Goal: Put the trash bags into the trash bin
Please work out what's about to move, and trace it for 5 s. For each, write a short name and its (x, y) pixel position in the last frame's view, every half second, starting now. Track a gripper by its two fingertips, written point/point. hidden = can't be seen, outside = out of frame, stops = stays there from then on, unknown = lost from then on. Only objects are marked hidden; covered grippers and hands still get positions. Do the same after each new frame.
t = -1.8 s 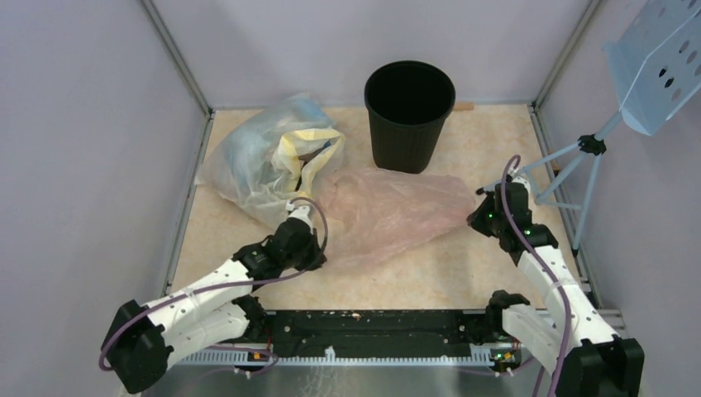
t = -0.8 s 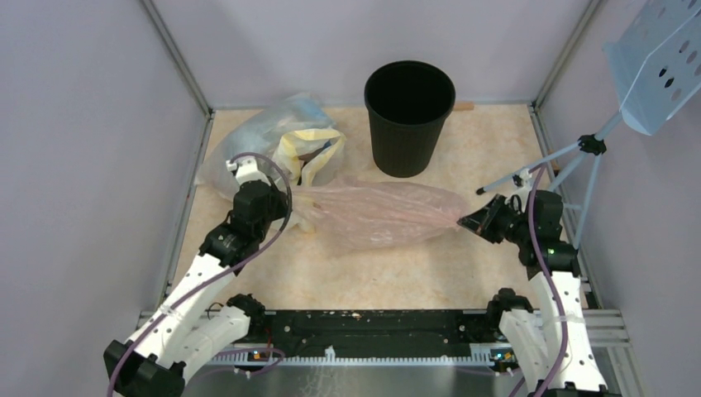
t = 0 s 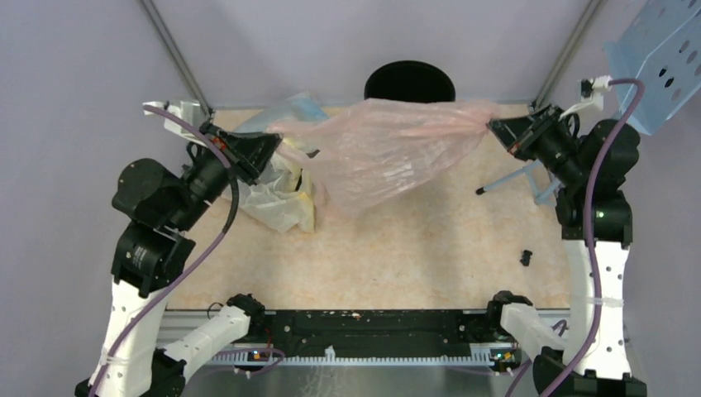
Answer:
pink translucent trash bag: (383, 148) (367, 107) (383, 93) (377, 93) (357, 96) (386, 91) (401, 92) stops
robot's left gripper: (282, 130)/(282, 130) (290, 45)/(290, 45) (368, 10)/(368, 10) (371, 7)/(371, 7) (373, 0)/(373, 0) (411, 31)/(411, 31) (427, 50)/(427, 50) (443, 55)/(443, 55) (414, 52)/(440, 60) (346, 42)/(384, 50) (343, 89)/(350, 91)
robot's right gripper: (489, 120)/(490, 120) (473, 66)/(473, 66) (437, 67)/(458, 77) (431, 68)/(441, 69) (393, 98)/(393, 98) (436, 87)/(442, 88) (440, 88)/(461, 84) (420, 82)/(439, 73) (433, 83)/(433, 83) (431, 86)/(431, 86) (436, 94)/(440, 93)

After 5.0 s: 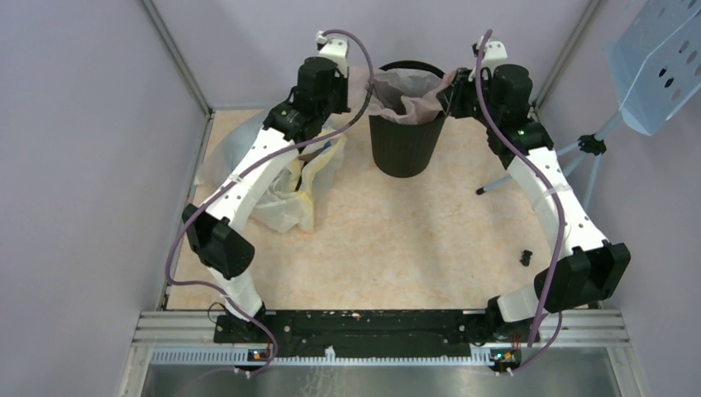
pink translucent trash bag: (403, 95) (407, 103) (414, 111) (414, 105) (415, 99) (414, 99) (413, 117) (415, 146) (411, 174) (406, 185) (401, 193)
black trash bin: (409, 117) (409, 117) (409, 117) (409, 117) (411, 117) (411, 117) (411, 135) (412, 171) (412, 189) stops
robot's left gripper: (343, 92)/(346, 93) (342, 110)/(342, 110) (334, 113)/(334, 113) (340, 104)/(355, 105) (351, 102)/(364, 102) (362, 106)/(371, 107) (361, 122)/(368, 123) (352, 145)/(363, 145) (344, 162)/(347, 163) (336, 181)/(336, 181) (338, 206)/(338, 206)
robot's right gripper: (437, 94)/(444, 93) (469, 121)/(474, 122) (479, 123)/(481, 124) (456, 113)/(466, 117) (459, 103)/(470, 109) (450, 105)/(458, 110) (449, 123)/(457, 128) (460, 151)/(469, 155) (467, 173)/(478, 176) (475, 193)/(476, 193) (470, 208)/(470, 208)

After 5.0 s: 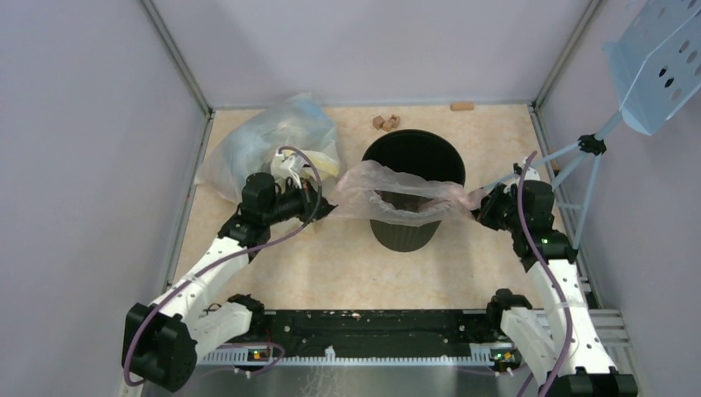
pink translucent trash bag: (401, 194) (406, 190) (407, 189) (409, 189) (407, 188) (404, 186) (408, 187) (411, 188) (410, 188) (410, 187) (412, 181)
robot's left gripper: (338, 205)/(338, 205) (339, 173)/(342, 173) (338, 173)/(347, 174) (321, 169)/(343, 173) (311, 159)/(337, 168) (306, 150)/(333, 163) (319, 152)/(341, 167) (332, 157)/(332, 157) (329, 155)/(329, 155) (330, 156)/(330, 156) (336, 158)/(336, 158)
robot's right gripper: (470, 206)/(470, 206) (470, 175)/(482, 180) (482, 168)/(505, 177) (484, 175)/(510, 186) (476, 191)/(502, 197) (477, 195)/(503, 201) (484, 195)/(513, 198) (458, 159)/(473, 152) (400, 178)/(410, 160) (409, 176)/(413, 169) (422, 134)/(422, 133)

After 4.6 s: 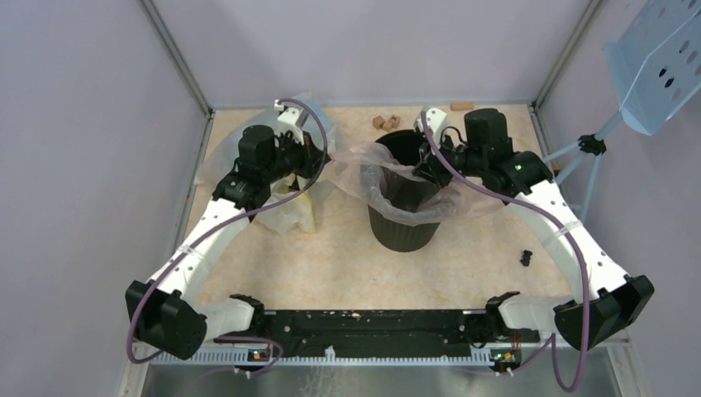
pink translucent trash bag: (410, 185) (413, 179) (417, 173) (419, 173) (418, 172) (415, 174) (412, 178) stops
robot's left gripper: (330, 156)/(330, 156) (339, 156)/(339, 156) (346, 159)/(346, 159) (352, 170)/(352, 170) (351, 174)/(351, 174) (351, 174)/(351, 174) (356, 183)/(356, 183) (359, 191)/(359, 191) (351, 188)/(353, 188) (332, 186)/(346, 183) (351, 194)/(351, 194)
robot's right gripper: (412, 171)/(412, 171) (422, 127)/(423, 127) (424, 120)/(425, 119) (430, 123)/(439, 121) (475, 140)/(504, 142) (476, 175)/(481, 176) (460, 204)/(460, 204) (449, 208)/(450, 209) (452, 197)/(466, 202) (455, 206)/(468, 211) (454, 212)/(456, 213)

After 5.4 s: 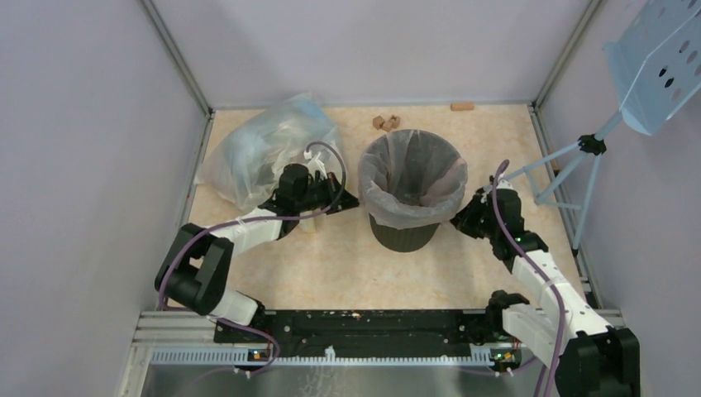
robot's left gripper: (361, 202)/(361, 202) (361, 203)/(361, 203) (362, 203)/(362, 203) (362, 207)/(362, 207) (363, 207)/(363, 207) (364, 205)/(364, 205) (364, 201)/(364, 201) (365, 201)/(365, 201) (359, 201)/(362, 201) (337, 193)/(351, 192) (330, 202)/(345, 202)
robot's right gripper: (451, 218)/(452, 218) (480, 180)/(496, 186) (419, 160)/(419, 160) (407, 199)/(407, 199) (406, 222)/(406, 222) (402, 231)/(403, 231) (405, 239)/(405, 238) (406, 235)/(407, 235) (406, 199)/(407, 199) (432, 167)/(447, 163) (453, 164)/(462, 163)

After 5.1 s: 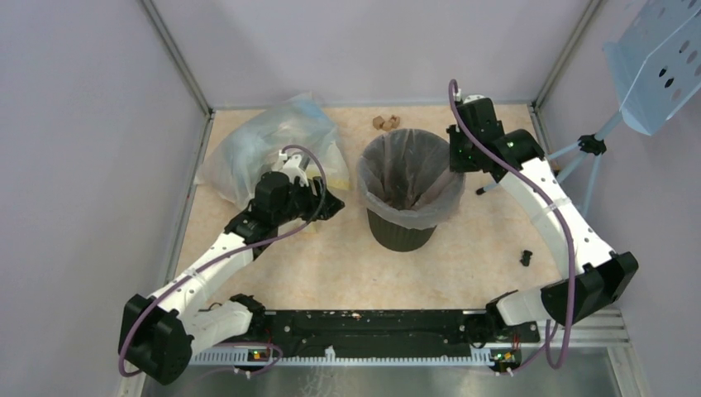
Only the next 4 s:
pink translucent trash bag: (411, 179) (402, 139) (406, 116) stops
black trash bin: (407, 190) (399, 152) (402, 131) stops
robot's left gripper: (329, 203)/(343, 204) (323, 203)/(339, 204) (322, 202)/(339, 203) (314, 202)/(339, 206) (292, 208)/(319, 212) (285, 208)/(313, 212) (265, 203)/(295, 203) (256, 198)/(285, 199) (258, 191)/(287, 193)
robot's right gripper: (454, 163)/(459, 162) (445, 129)/(446, 129) (441, 106)/(460, 107) (458, 132)/(491, 133) (451, 204)/(479, 204) (465, 194)/(495, 195) (474, 195)/(503, 199) stops

